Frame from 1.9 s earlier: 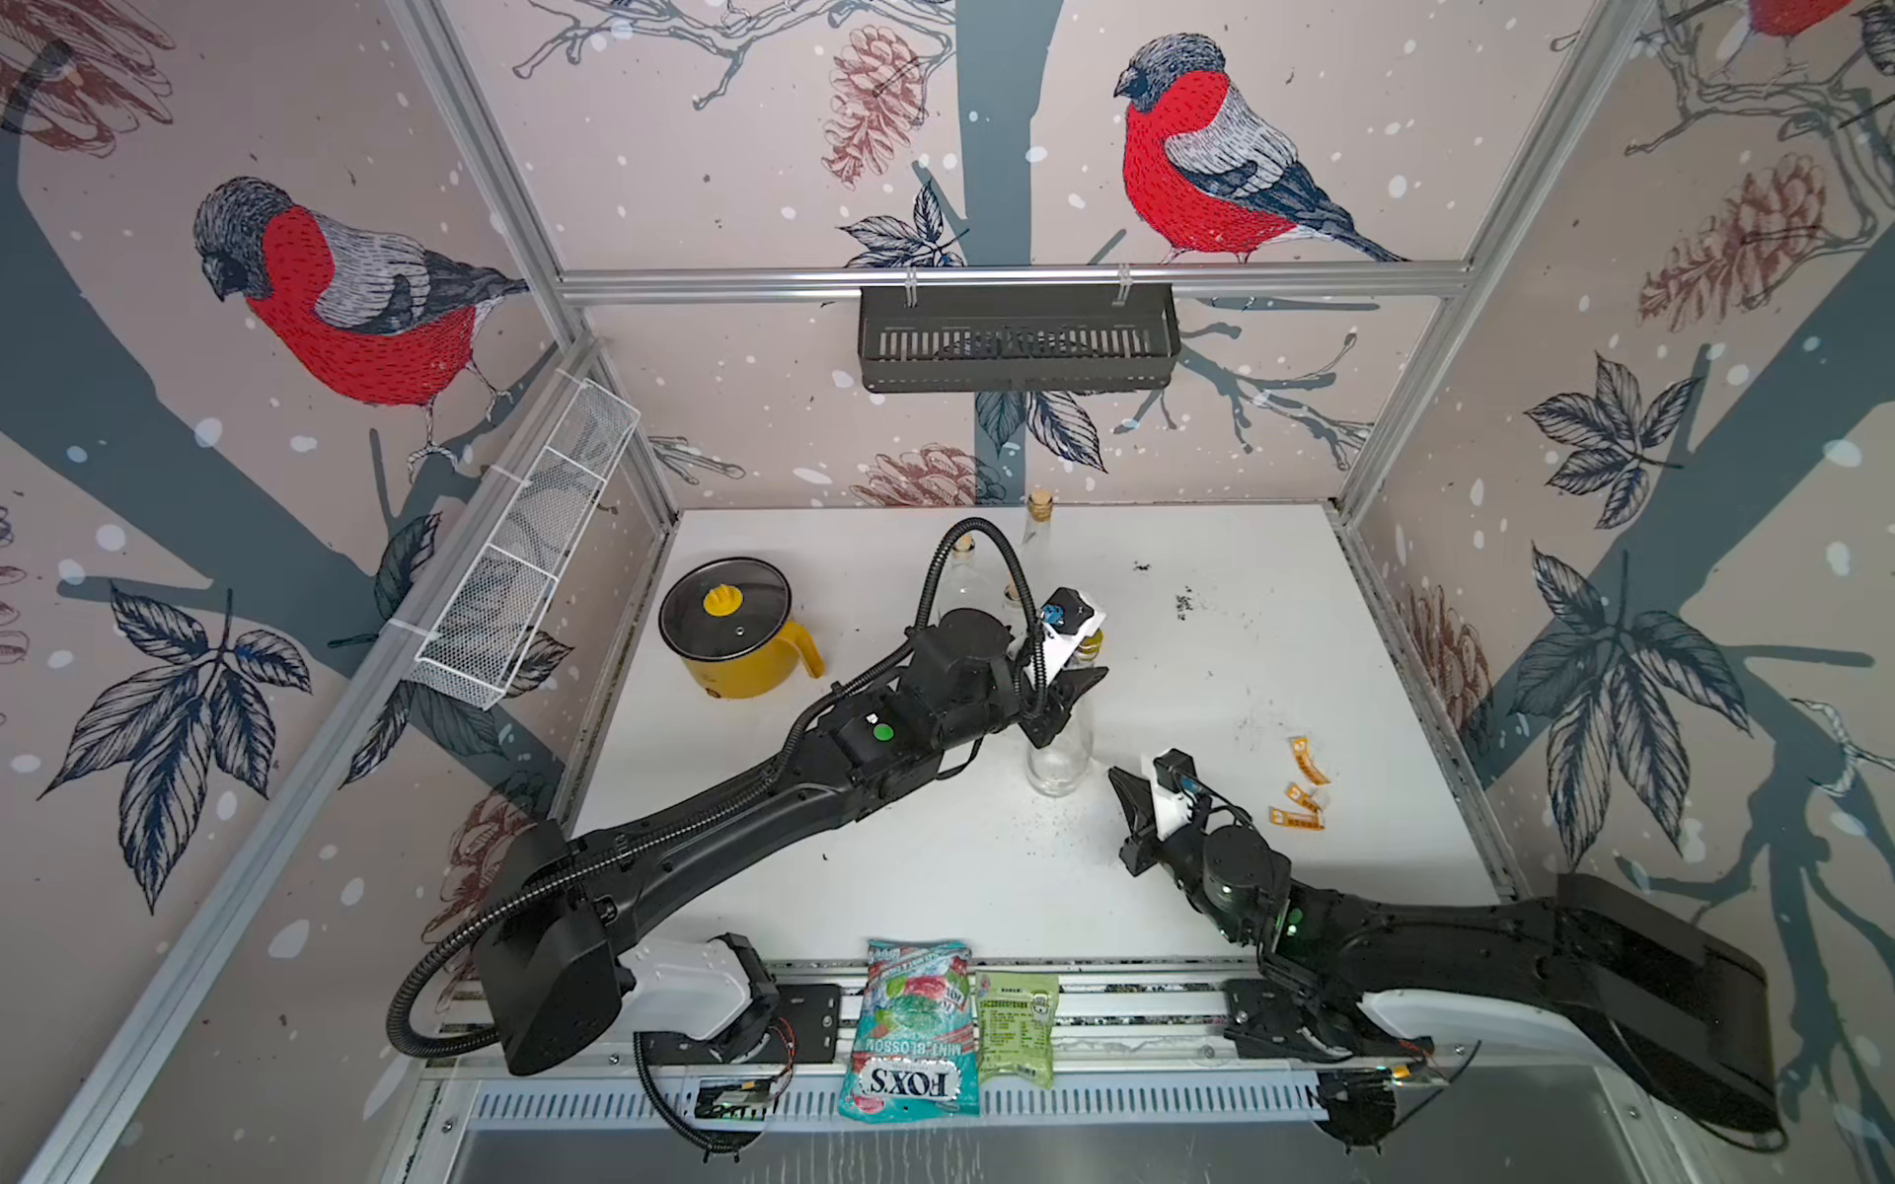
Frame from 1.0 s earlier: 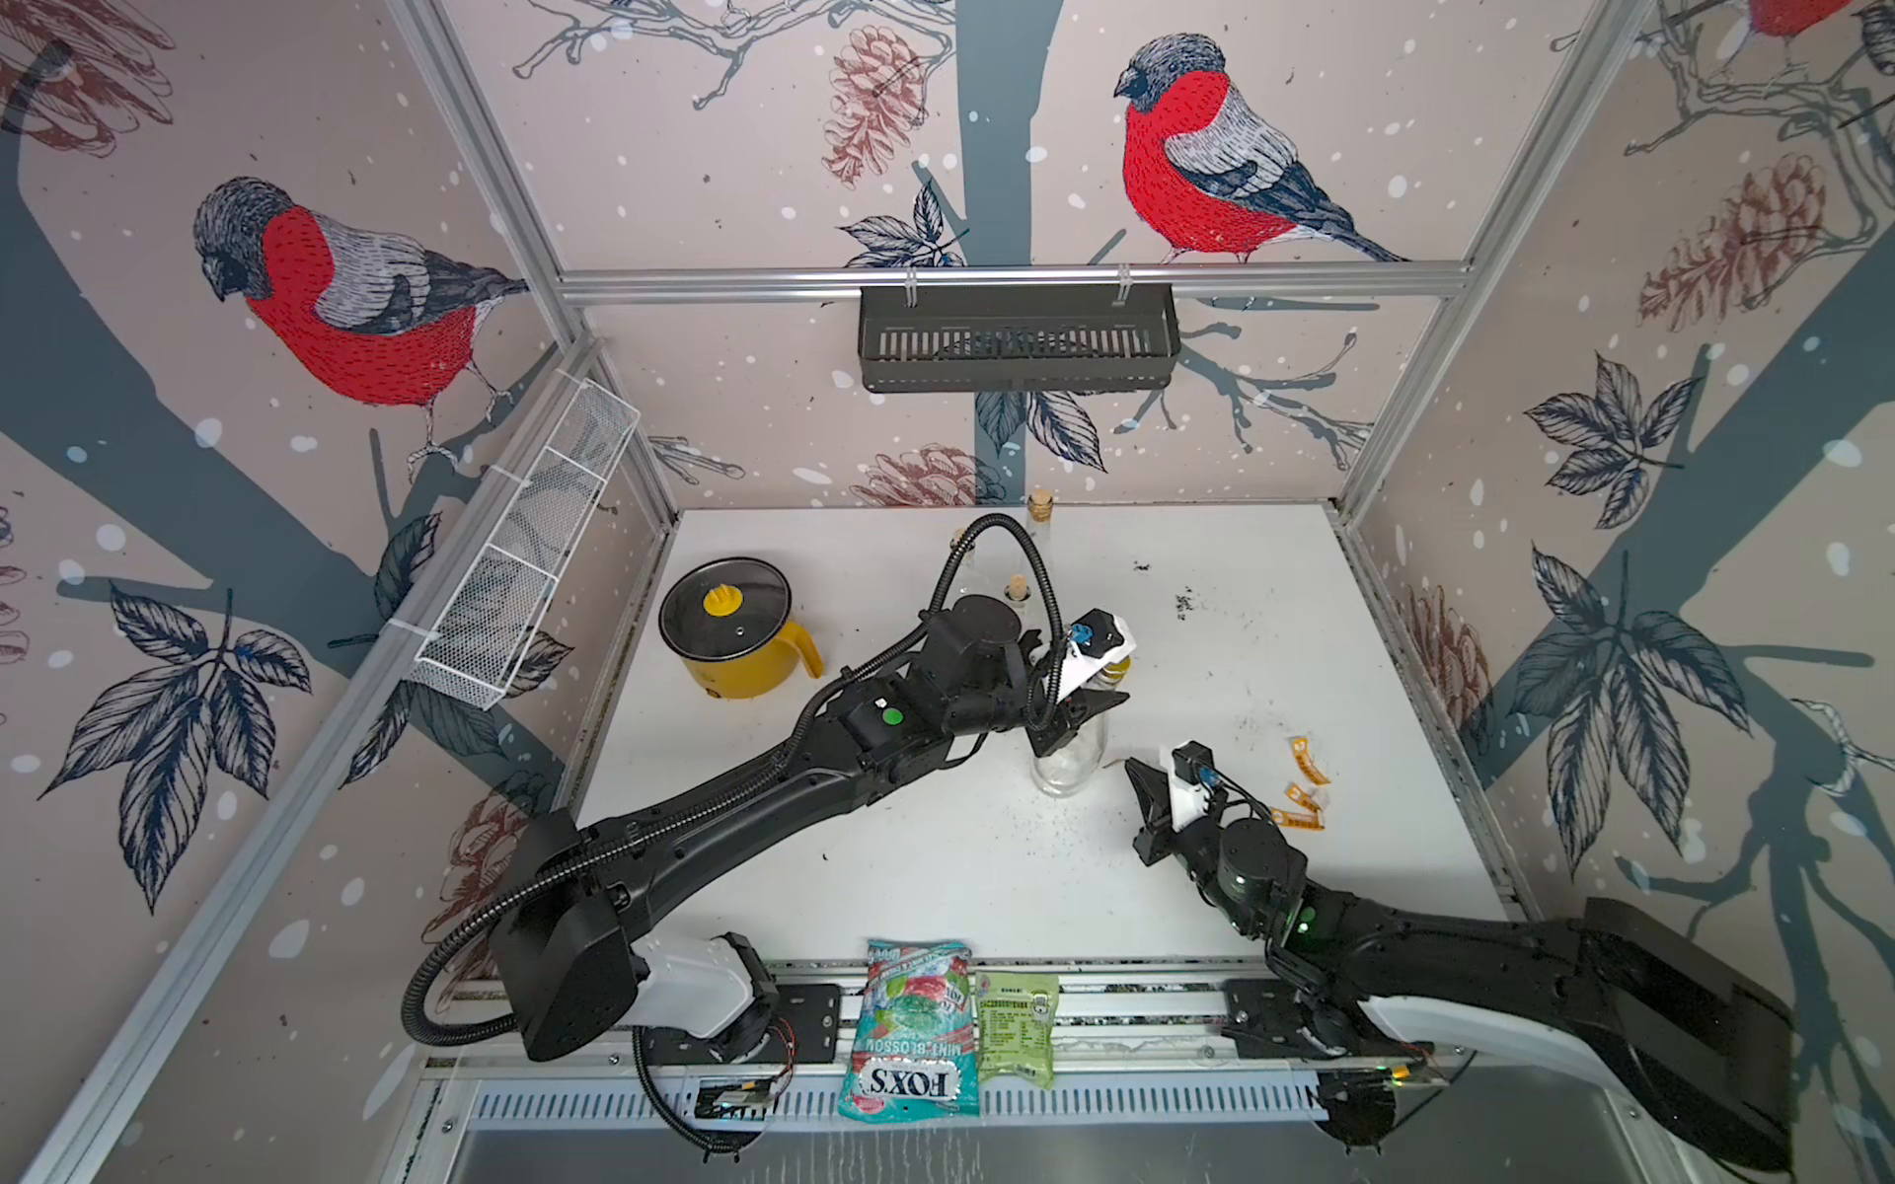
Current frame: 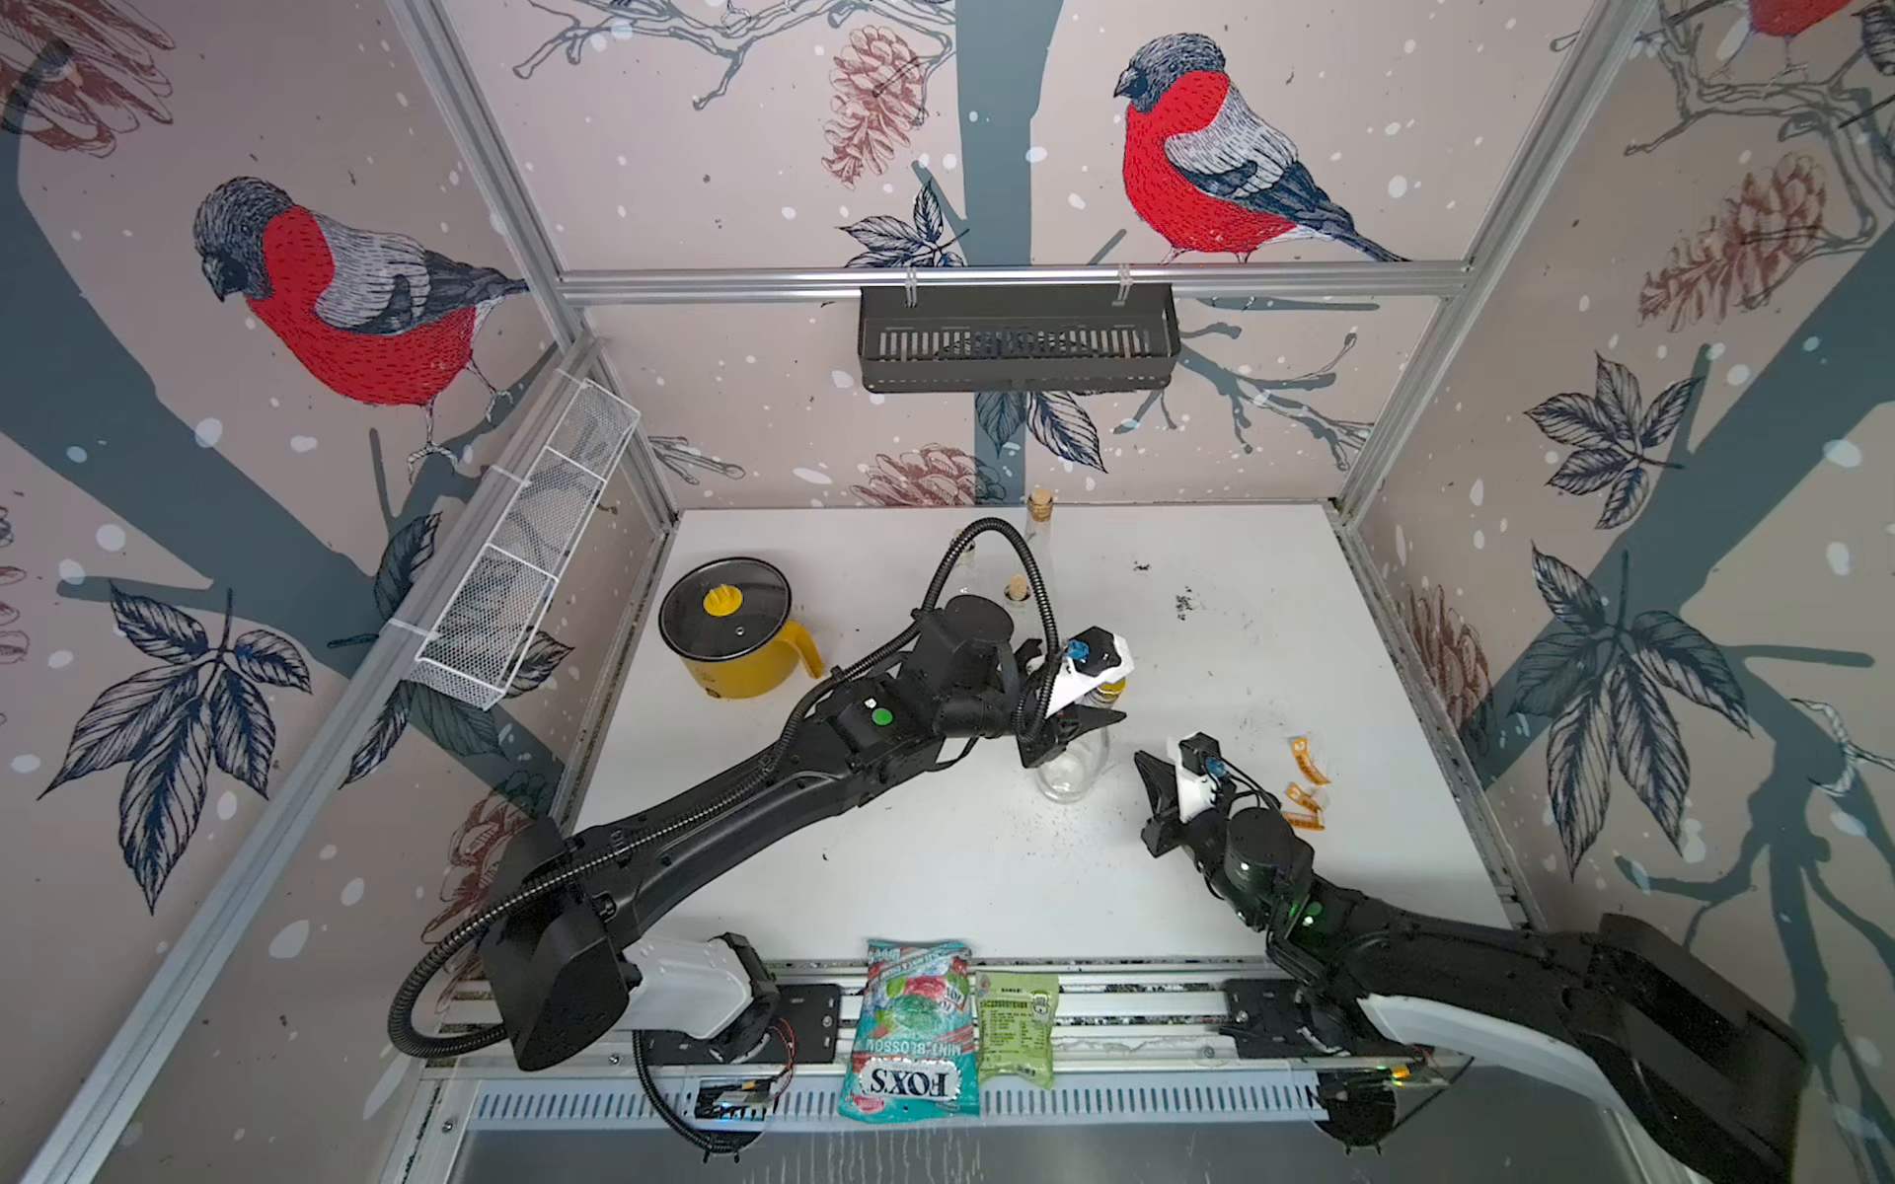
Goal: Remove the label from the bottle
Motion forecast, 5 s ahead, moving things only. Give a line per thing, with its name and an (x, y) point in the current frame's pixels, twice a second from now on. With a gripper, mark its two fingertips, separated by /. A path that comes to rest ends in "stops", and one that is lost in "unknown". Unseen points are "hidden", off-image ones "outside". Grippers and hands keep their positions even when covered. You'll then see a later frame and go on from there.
clear glass bottle with yellow cap: (1078, 746) (1078, 746) (1078, 749) (1078, 750) (1081, 755) (1081, 760) (1081, 763) (1092, 747) (1115, 693) (1124, 621) (1118, 597)
robot's left gripper: (1110, 691)/(1119, 718) (1107, 691)/(1115, 717) (1107, 690)/(1115, 717) (1109, 694)/(1116, 721) (1109, 702)/(1114, 730) (1109, 705)/(1115, 733) (1110, 712)/(1115, 739) (1116, 705)/(1121, 732) (1160, 613)/(1171, 636) (1164, 542)/(1175, 561) (1149, 517)/(1172, 550)
robot's right gripper: (1137, 755)/(1138, 754) (1141, 751)/(1143, 750) (1146, 748)/(1148, 747) (1151, 743)/(1153, 742) (1149, 744)/(1151, 744) (1150, 744)/(1152, 743) (1152, 742)/(1154, 741) (1171, 713)/(1173, 712) (1238, 700)/(1240, 701) (1255, 713)/(1258, 713) (1247, 721)/(1249, 722)

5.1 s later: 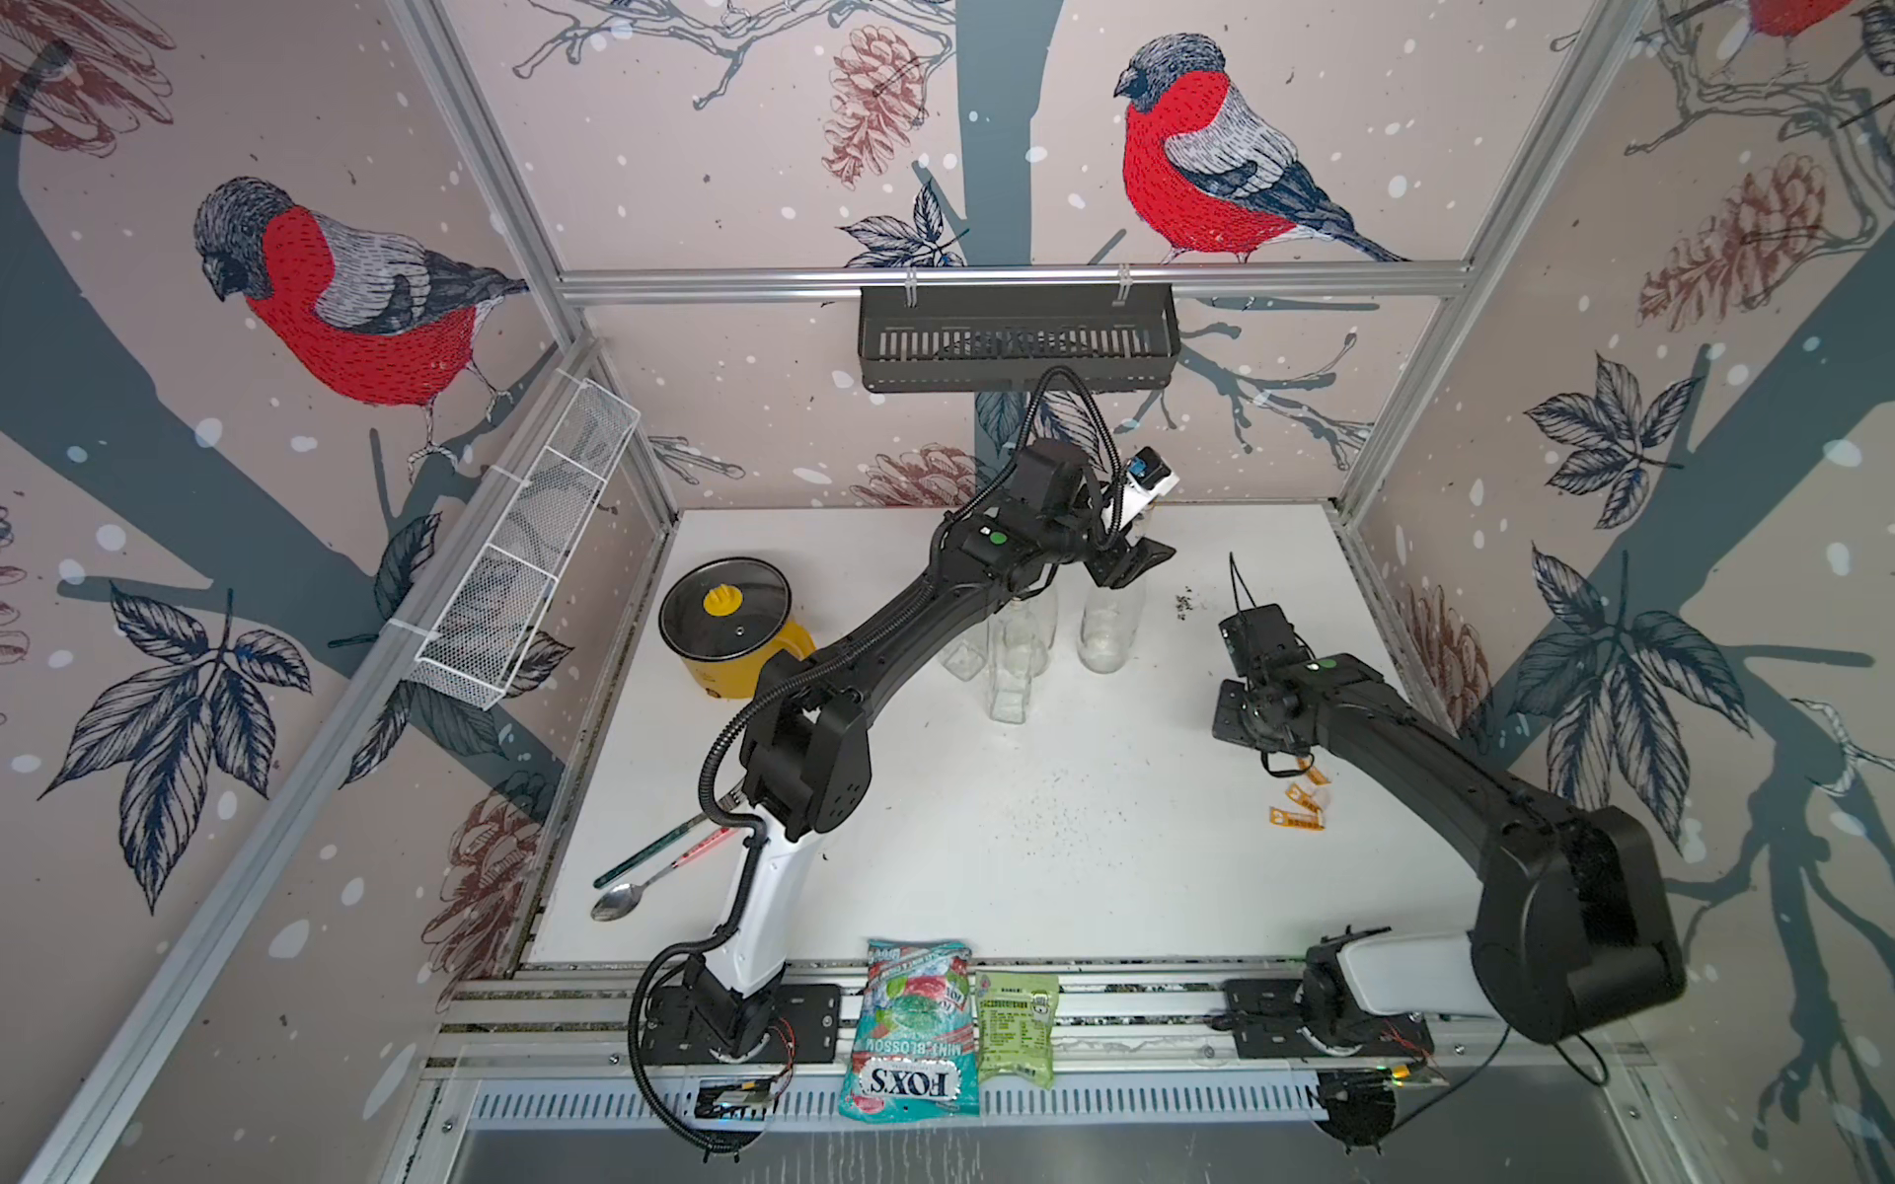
robot's left gripper: (1146, 512)/(1172, 551) (1124, 466)/(1163, 527) (1099, 477)/(1134, 548) (1042, 493)/(1091, 566) (968, 506)/(1037, 562) (967, 506)/(1037, 559) (974, 507)/(1042, 559) (973, 519)/(1040, 573) stops
robot's right gripper: (1245, 726)/(1248, 727) (1252, 756)/(1255, 757) (1241, 782)/(1244, 782) (1202, 786)/(1204, 785) (1207, 789)/(1227, 784) (1193, 781)/(1218, 780) (1176, 753)/(1179, 753) (1242, 772)/(1244, 773) (1234, 813)/(1236, 813) (1233, 818)/(1249, 817) (1229, 818)/(1277, 813)

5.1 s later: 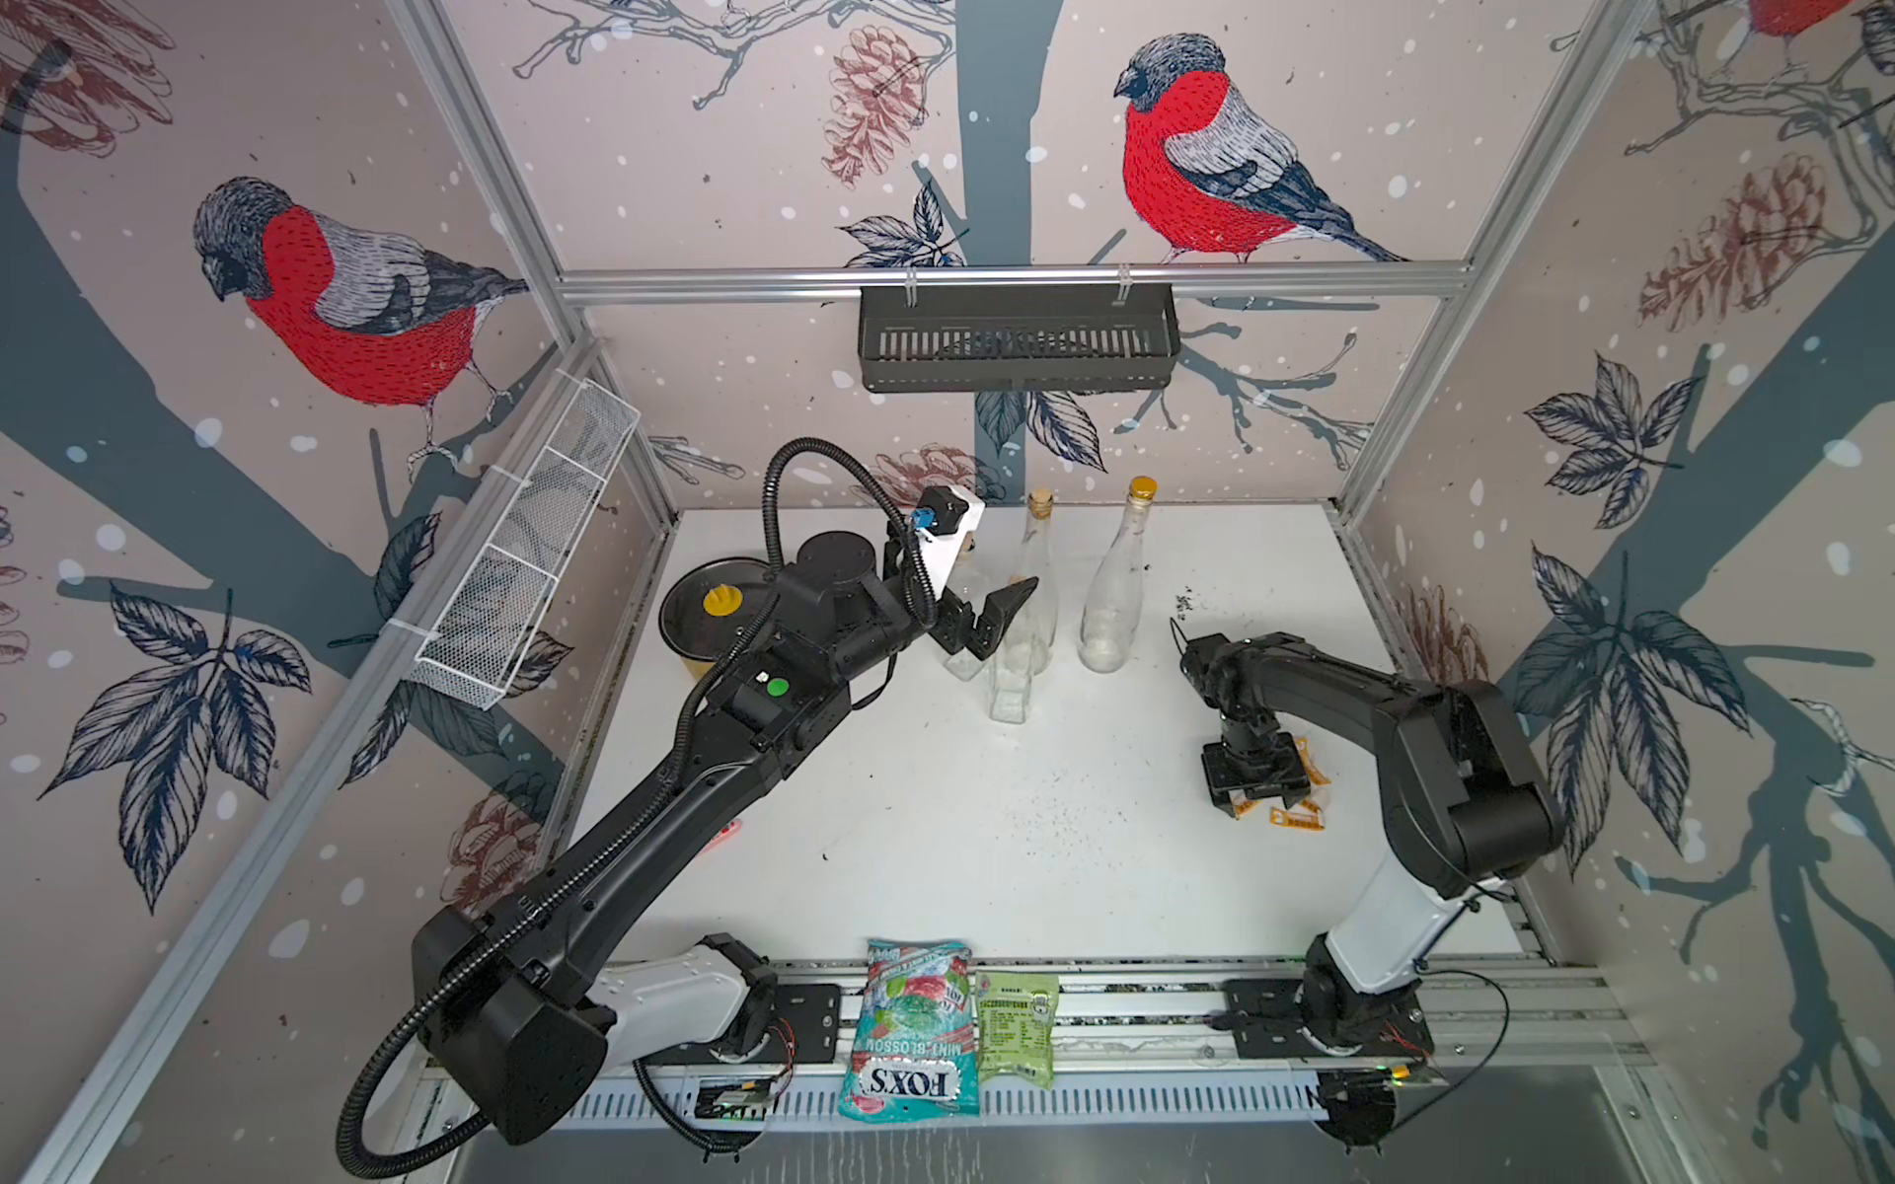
orange label strip: (1247, 802) (1194, 797) (1193, 763) (1221, 720) (1231, 721) (1219, 733) (1200, 749) (1187, 764) stops
robot's left gripper: (966, 524)/(1033, 580) (970, 524)/(1036, 582) (989, 534)/(1050, 597) (1108, 665)/(1146, 757) (1169, 743)/(1200, 810) (1189, 727)/(1213, 763) (1193, 701)/(1211, 725) (1164, 681)/(1210, 759) (959, 569)/(1037, 617) (748, 628)/(827, 619) (752, 623)/(824, 619)
robot's right gripper: (1226, 817)/(1279, 811) (1170, 819)/(1232, 815) (1142, 762)/(1205, 771) (1182, 720)/(1239, 751) (1204, 729)/(1250, 773) (1200, 728)/(1239, 774) (1204, 718)/(1242, 766) (1248, 657)/(1297, 701) (1237, 609)/(1312, 621) (1253, 623)/(1331, 635) (1243, 650)/(1321, 661)

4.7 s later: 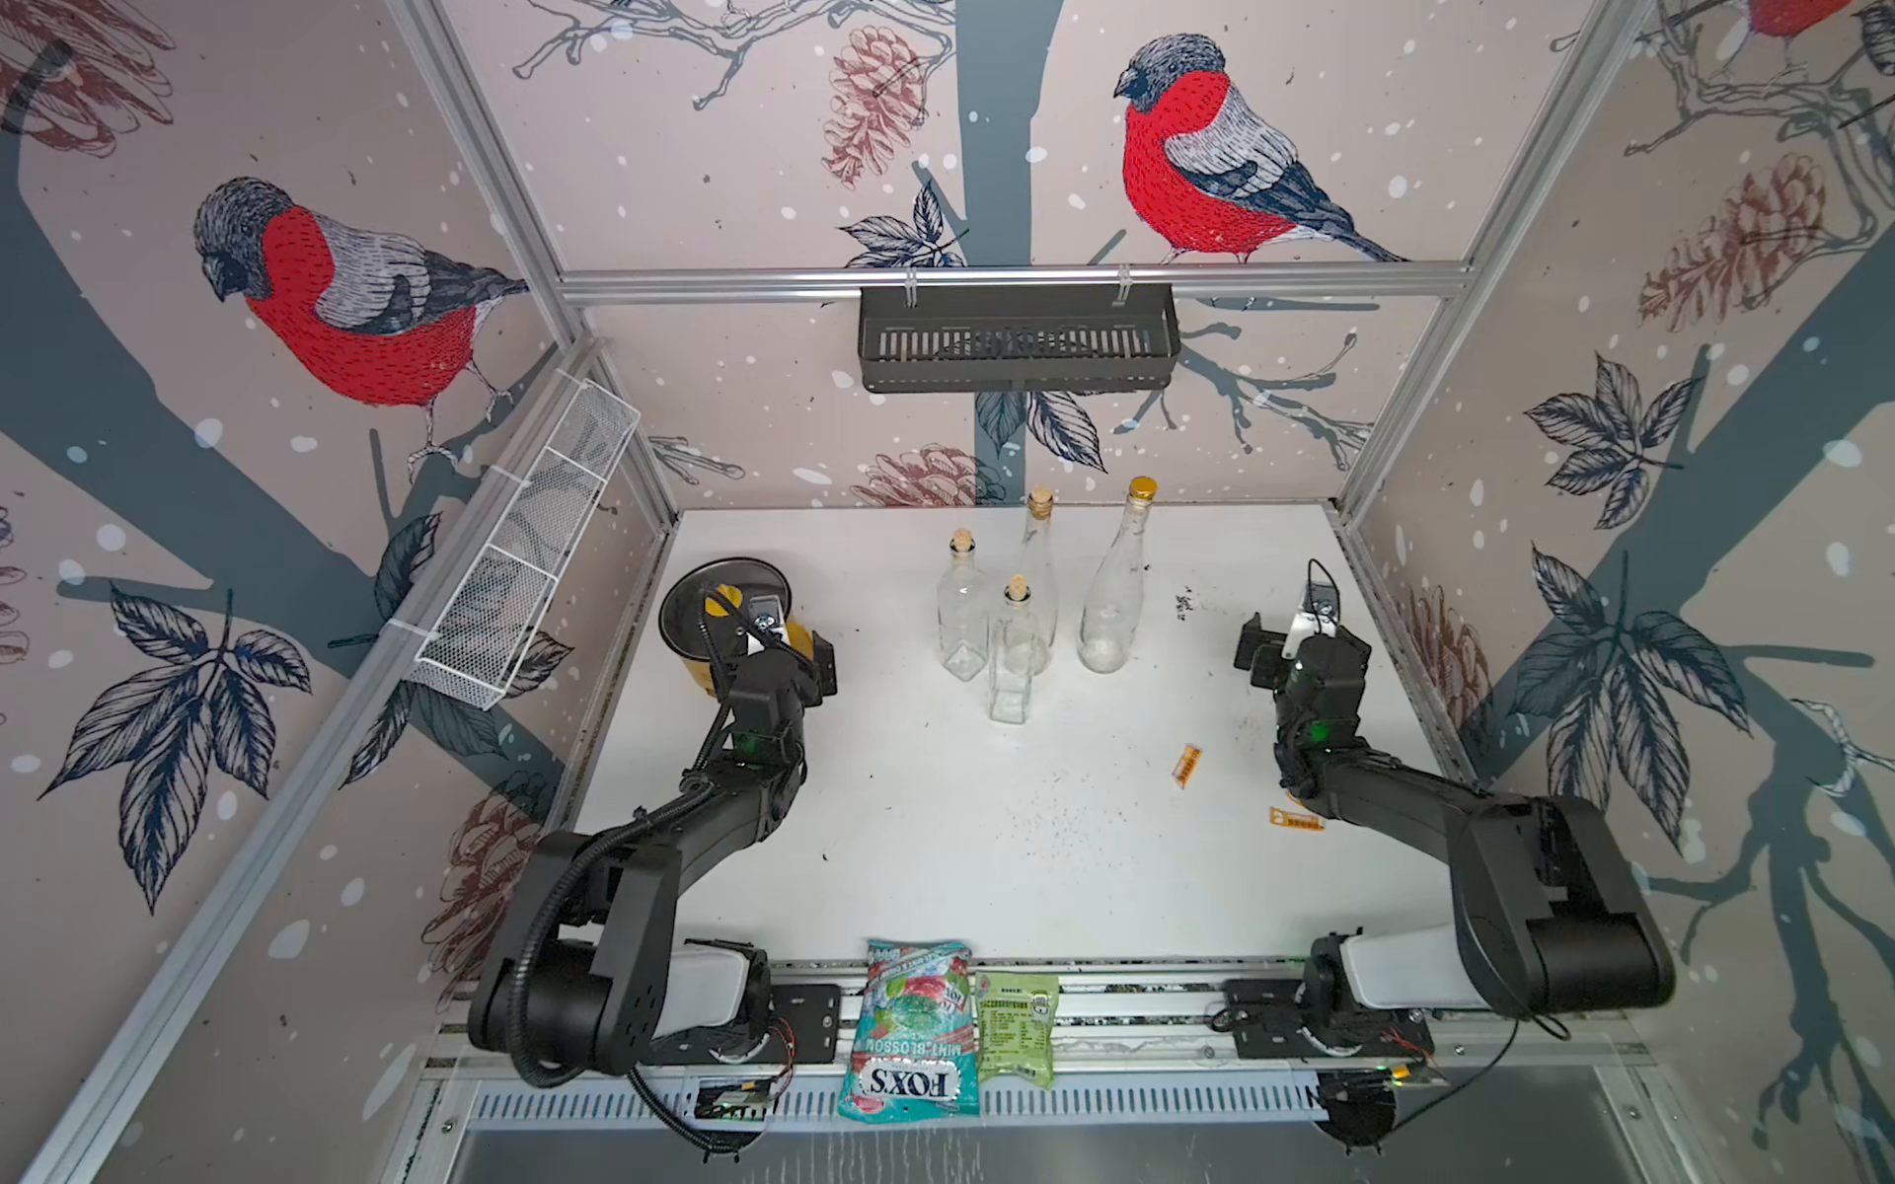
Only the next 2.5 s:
robot's left gripper: (738, 644)/(812, 634) (764, 617)/(836, 619) (784, 650)/(852, 663) (765, 670)/(836, 676) (750, 665)/(823, 664) (746, 665)/(820, 663)
robot's right gripper: (1255, 618)/(1334, 630) (1256, 655)/(1334, 671) stops

